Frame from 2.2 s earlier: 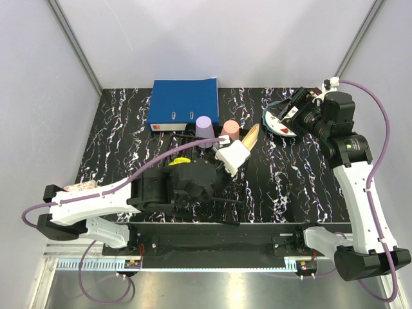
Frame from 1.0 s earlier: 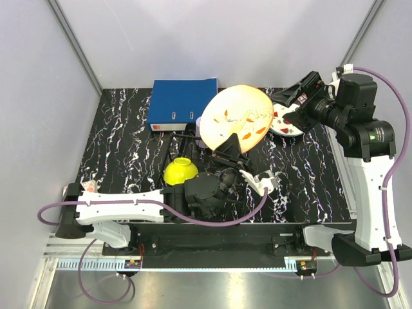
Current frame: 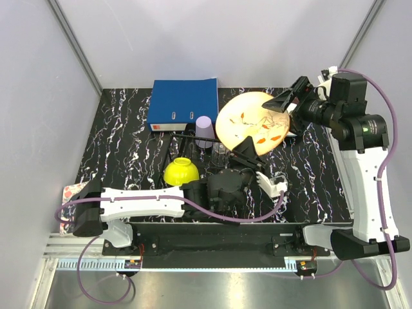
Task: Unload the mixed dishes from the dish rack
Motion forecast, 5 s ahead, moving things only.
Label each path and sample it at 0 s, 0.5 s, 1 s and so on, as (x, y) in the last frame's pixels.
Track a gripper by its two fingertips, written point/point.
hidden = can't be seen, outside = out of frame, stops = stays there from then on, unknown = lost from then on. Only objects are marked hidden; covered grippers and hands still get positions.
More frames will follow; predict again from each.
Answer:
cream plate with orange leaf pattern: (252, 124) (251, 123) (250, 116) (273, 75) (283, 93) (287, 103) (284, 108) (283, 113) (283, 109) (284, 114) (285, 117)
robot's left gripper: (250, 138)/(251, 142) (251, 136)/(251, 139) (246, 114)/(256, 136) (185, 81)/(216, 96) (149, 101)/(184, 106) (148, 116)/(180, 122) (149, 120)/(180, 127) (152, 122)/(183, 129) (156, 123)/(187, 131) (160, 125)/(190, 133) (160, 126)/(190, 135)
robot's right gripper: (264, 105)/(275, 120) (270, 117)/(270, 117) (267, 115)/(267, 115) (293, 76)/(293, 76) (307, 92)/(307, 92) (300, 111)/(300, 111) (297, 115)/(297, 115) (296, 118)/(296, 118) (297, 114)/(297, 115) (294, 115)/(300, 127) (295, 117)/(302, 131)

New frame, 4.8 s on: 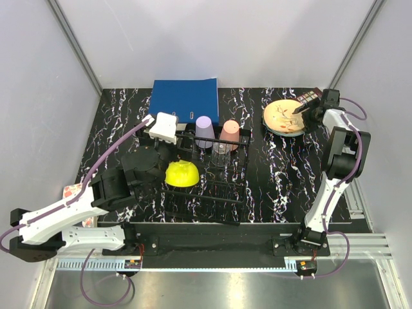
robot's left gripper: (159, 125)/(190, 133) (160, 128)/(190, 137) (158, 129)/(188, 137) (150, 128)/(181, 132) (149, 136)/(179, 145) (142, 146)/(171, 147) (166, 142)/(192, 158) (164, 162)/(182, 186) (165, 167)/(178, 190) (163, 167)/(177, 188) (170, 163)/(182, 183)
robot's right gripper: (294, 115)/(301, 128) (296, 119)/(304, 133) (299, 121)/(308, 136) (268, 114)/(276, 128) (270, 125)/(280, 133) (263, 149)/(274, 156) (268, 146)/(281, 152) (262, 145)/(275, 151) (258, 144)/(271, 150) (255, 143)/(267, 149) (255, 143)/(267, 149)

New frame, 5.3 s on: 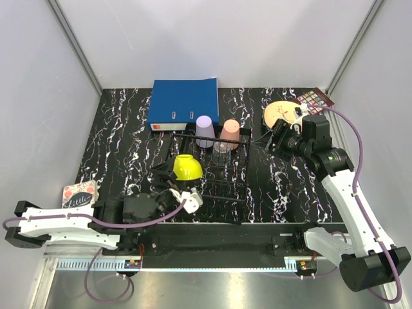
yellow-green bowl: (186, 168) (189, 166) (193, 167) (196, 156) (204, 118) (217, 67) (239, 89) (248, 96) (252, 102) (258, 108) (301, 100)
robot's left gripper: (173, 159)/(184, 175) (181, 160)/(186, 170) (183, 158)/(184, 158) (185, 148)/(185, 148) (181, 91)/(183, 92) (201, 64)/(202, 64) (231, 88)/(232, 87) (235, 100)/(236, 100) (241, 106)/(243, 106) (233, 108)/(249, 107) (162, 104)/(186, 100)
robot's right gripper: (255, 143)/(266, 150) (254, 143)/(265, 149) (253, 143)/(265, 149) (253, 140)/(264, 147) (255, 113)/(266, 120) (261, 106)/(274, 112) (266, 101)/(279, 107) (271, 101)/(283, 106) (260, 101)/(272, 106) (268, 112)/(269, 112) (320, 79)/(320, 79)

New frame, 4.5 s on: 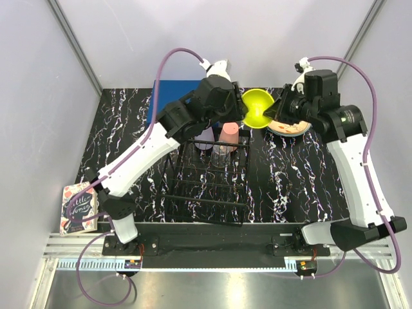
yellow-green bowl: (256, 108) (300, 100) (320, 113) (317, 134) (311, 140) (308, 145) (308, 145) (308, 145) hidden hidden (308, 145)
robot's left gripper: (236, 109)/(246, 108) (165, 103)/(189, 98) (154, 125)/(178, 124) (162, 134)/(186, 135) (164, 137)/(187, 137) (164, 138)/(188, 138) (160, 139)/(183, 138) (153, 137)/(177, 137) (153, 136)/(178, 135) (154, 140)/(180, 139) (155, 146)/(180, 146)
robot's right gripper: (267, 113)/(267, 113) (317, 77)/(318, 77) (324, 132)/(324, 132) (322, 147)/(323, 147) (315, 154)/(316, 154) (313, 155)/(316, 159) (316, 132)/(323, 146) (268, 71)/(283, 80) (239, 120)/(260, 124) (223, 123)/(243, 125) (221, 125)/(241, 125)

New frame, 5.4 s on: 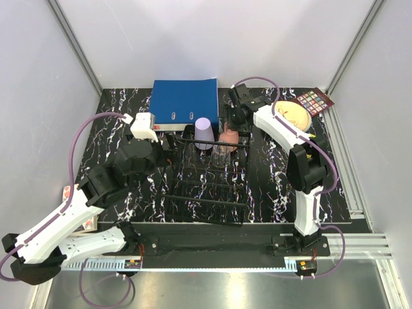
salmon pink cup: (229, 136) (228, 121) (228, 95) (231, 75) (220, 81) (214, 89) (212, 93) (208, 97) (185, 82) (131, 65) (105, 103)
robot's left gripper: (158, 145)/(184, 145) (158, 144)/(184, 145) (161, 128)/(188, 128) (181, 99)/(198, 98) (201, 96)/(211, 94) (200, 94)/(209, 94) (171, 89)/(185, 87) (195, 92)/(201, 92) (195, 89)/(195, 89) (129, 57)/(130, 56) (116, 100)/(117, 100)
robot's right gripper: (221, 132)/(239, 133) (224, 126)/(239, 127) (237, 68)/(251, 75) (244, 64)/(244, 74) (230, 78)/(230, 87) (225, 89)/(227, 96) (224, 91)/(226, 97) (217, 95)/(219, 101) (215, 89)/(218, 97) (225, 92)/(239, 101) (241, 103)/(259, 111)

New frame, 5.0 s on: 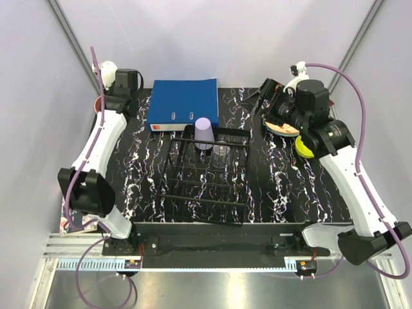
salmon pink cup: (104, 105) (132, 128) (133, 134) (133, 133) (133, 133) (133, 133) (133, 133) hidden hidden hidden (133, 133)
lavender cup: (204, 133) (204, 133) (204, 133) (204, 133) (204, 133) (204, 133) (204, 133) (202, 133) (203, 125) (206, 110) (229, 82)
robot's left gripper: (116, 102)/(117, 102) (136, 120)/(136, 120) (136, 127)/(140, 125) (127, 117)/(143, 104) (154, 94)/(174, 78) (149, 116)/(172, 104) (144, 127)/(167, 117) (146, 129)/(169, 119) (147, 131)/(170, 122) (146, 131)/(170, 121) (165, 111)/(184, 103)
robot's right gripper: (241, 103)/(259, 111) (240, 105)/(259, 112) (235, 107)/(255, 114) (232, 102)/(251, 109) (215, 103)/(234, 107) (201, 115)/(220, 114) (197, 129)/(215, 126) (196, 130)/(212, 128) (196, 129)/(211, 126) (201, 109)/(217, 106) (239, 76)/(247, 84)

